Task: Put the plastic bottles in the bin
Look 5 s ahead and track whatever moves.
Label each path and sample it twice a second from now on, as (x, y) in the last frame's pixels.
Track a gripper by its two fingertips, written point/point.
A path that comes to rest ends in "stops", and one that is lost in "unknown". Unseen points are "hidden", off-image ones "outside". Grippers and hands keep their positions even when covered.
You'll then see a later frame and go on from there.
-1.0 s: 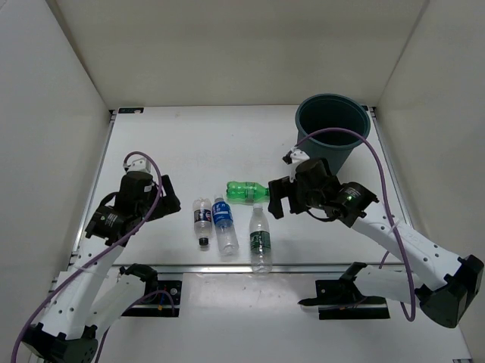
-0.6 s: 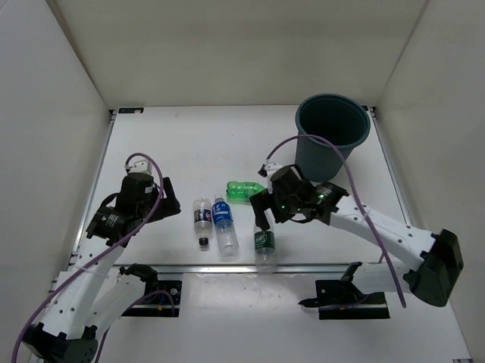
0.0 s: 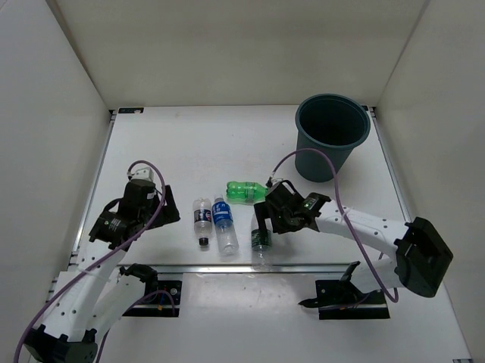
clear bottle with dark green label: (261, 238) (269, 221) (293, 140) (315, 107) (330, 113) hidden (321, 139) (321, 139) (321, 139) (321, 139) (317, 138)
small clear bottle with black cap: (202, 221) (202, 221) (202, 221) (202, 221) (202, 221) (202, 221) (202, 221) (235, 175) (292, 99) (329, 99) hidden
robot's left gripper: (151, 218)/(178, 211) (150, 222)/(177, 215) (155, 219)/(182, 211) (165, 213)/(190, 208) (171, 214)/(197, 212) (181, 218)/(206, 217) (191, 220)/(210, 219) (197, 195)/(213, 195) (272, 98)/(288, 99) (320, 98)/(339, 99) (297, 105)/(322, 109)
robot's right gripper: (262, 233)/(286, 227) (261, 229)/(269, 227) (265, 157)/(278, 154) (321, 96)/(335, 95) (322, 122)/(335, 121) (321, 108)/(349, 107) (321, 132)/(351, 131) (326, 154)/(356, 155) (352, 164)/(384, 170) (357, 167)/(388, 174) (339, 169)/(368, 171)

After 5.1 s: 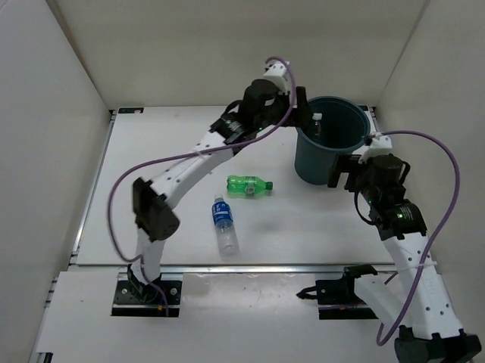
green plastic bottle: (249, 185) (249, 185) (248, 185) (244, 182) (257, 157) (319, 102) (333, 139) (331, 145) stops
clear bottle with blue label: (224, 225) (224, 225) (224, 225) (224, 225) (224, 225) (224, 225) (224, 225) (227, 222) (246, 196) (305, 131) (336, 110)
robot's left gripper: (285, 108)/(311, 111) (173, 204)/(198, 197) (161, 234)/(185, 224) (159, 235)/(185, 226) (160, 233)/(185, 224) (169, 224)/(195, 217) (187, 220)/(213, 216) (210, 219)/(235, 218) (232, 189)/(251, 189) (305, 70)/(327, 71) (325, 106)/(345, 107)
robot's right gripper: (330, 169)/(360, 170) (268, 195)/(289, 181) (247, 197)/(261, 179) (243, 197)/(253, 181) (243, 176)/(252, 165) (316, 108)/(333, 104) (326, 118)/(353, 116) (359, 147)/(391, 152) (371, 172)/(403, 180) (363, 193)/(391, 205) (352, 195)/(379, 205)

